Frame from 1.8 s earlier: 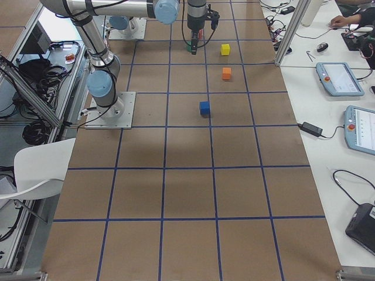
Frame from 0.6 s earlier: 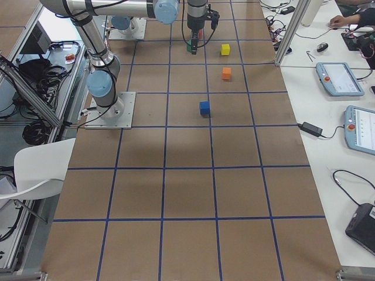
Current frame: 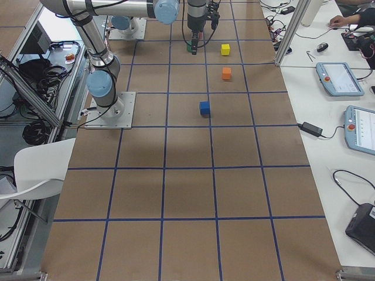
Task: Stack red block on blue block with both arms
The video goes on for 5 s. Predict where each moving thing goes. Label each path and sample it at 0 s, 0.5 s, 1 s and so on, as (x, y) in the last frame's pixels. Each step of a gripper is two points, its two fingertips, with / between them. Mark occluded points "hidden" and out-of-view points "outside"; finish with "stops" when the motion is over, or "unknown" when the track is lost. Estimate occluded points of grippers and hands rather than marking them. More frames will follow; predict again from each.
red block: (200, 35) (203, 32) (205, 29) (208, 31) (210, 41) (207, 52) (205, 61) stops
robot's left gripper: (203, 25)/(201, 32) (199, 31)/(196, 38) (203, 30)/(201, 34) (210, 29)/(209, 33) (210, 44)/(210, 49) (207, 56)/(208, 61) (206, 55)/(207, 62) (211, 29)/(210, 38) (204, 2)/(203, 10) outside outside
robot's right gripper: (195, 42)/(194, 55) (195, 43)/(194, 55) (195, 43)/(194, 55) (195, 43)/(194, 55) (195, 43)/(194, 55) (195, 43)/(194, 55) (196, 43)/(195, 55) (200, 43)/(199, 55) (202, 50)/(201, 62) (208, 49)/(208, 61) (207, 50)/(207, 60)

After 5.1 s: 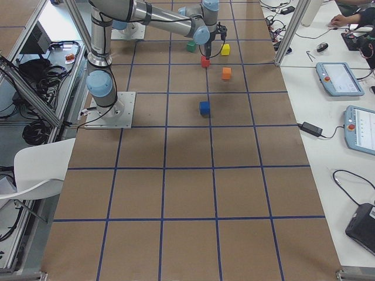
red block: (205, 61) (205, 61) (205, 61) (205, 61) (206, 62) (207, 68) (208, 75) (207, 82) (206, 89) (205, 96) (204, 98)
robot's right gripper: (207, 50)/(207, 60) (205, 52)/(205, 62) (204, 56)/(205, 66) (204, 59)/(205, 67) (206, 57)/(206, 62) (207, 56)/(207, 63) (208, 72)/(208, 79) (205, 86)/(206, 93) (205, 94)/(206, 101) stops

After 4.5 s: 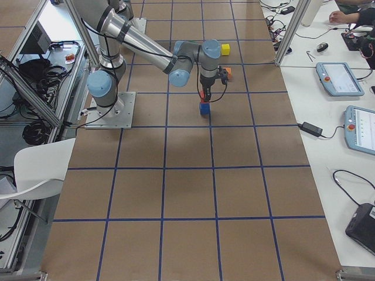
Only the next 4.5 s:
robot's right gripper: (204, 95)/(206, 102) (204, 96)/(205, 103) (204, 97)/(205, 104) (204, 98)/(205, 105) (204, 99)/(205, 106) (204, 99)/(205, 107) (204, 94)/(206, 106) (204, 73)/(203, 86) (202, 52)/(200, 63) (201, 48)/(199, 60)

